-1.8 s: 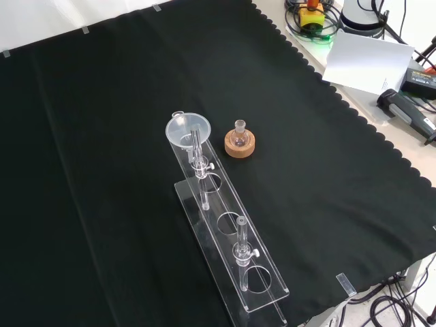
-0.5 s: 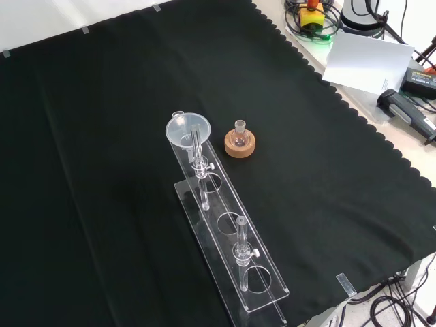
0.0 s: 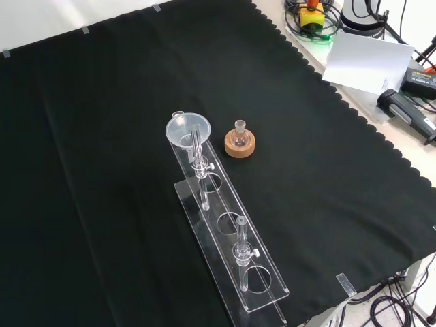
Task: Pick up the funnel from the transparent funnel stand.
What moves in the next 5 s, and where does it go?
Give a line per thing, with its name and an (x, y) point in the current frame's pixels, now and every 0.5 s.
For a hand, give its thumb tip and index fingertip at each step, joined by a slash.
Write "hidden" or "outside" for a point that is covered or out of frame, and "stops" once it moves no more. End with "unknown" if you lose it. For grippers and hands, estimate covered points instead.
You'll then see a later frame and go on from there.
white five-fingered robot hand: outside outside (222, 34)/(137, 13) (226, 64)/(142, 48) (230, 90)/(146, 77) (233, 101)/(150, 89) (231, 119)/(151, 112) (220, 116)/(141, 109) (215, 104)/(135, 97) (214, 90)/(131, 83) (210, 84)/(126, 78)

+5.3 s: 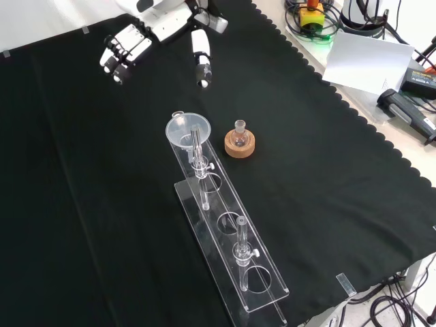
white five-fingered robot hand: (204, 87)/(119, 82) (198, 95)/(115, 87) (204, 122)/(125, 111) (216, 137)/(139, 123) (224, 137)/(147, 127) (220, 137)/(144, 128) (218, 138)/(144, 129) (218, 140)/(143, 131) (216, 143)/(142, 133) (215, 146)/(140, 136) (212, 147)/(141, 138)

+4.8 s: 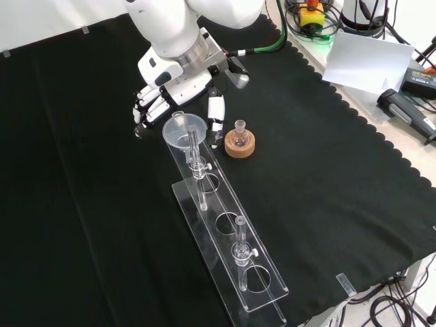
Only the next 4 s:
translucent plastic funnel: (185, 133) (182, 134) (179, 134) (180, 133) (180, 125) (178, 109) (175, 92) (175, 77) (176, 63)
white five-fingered robot hand: (213, 147)/(140, 138) (211, 148)/(142, 139) (206, 147)/(148, 141) (205, 147)/(149, 139) (203, 140)/(148, 132) (201, 126)/(145, 115) (199, 111)/(142, 98) (200, 97)/(142, 83) (200, 83)/(143, 68)

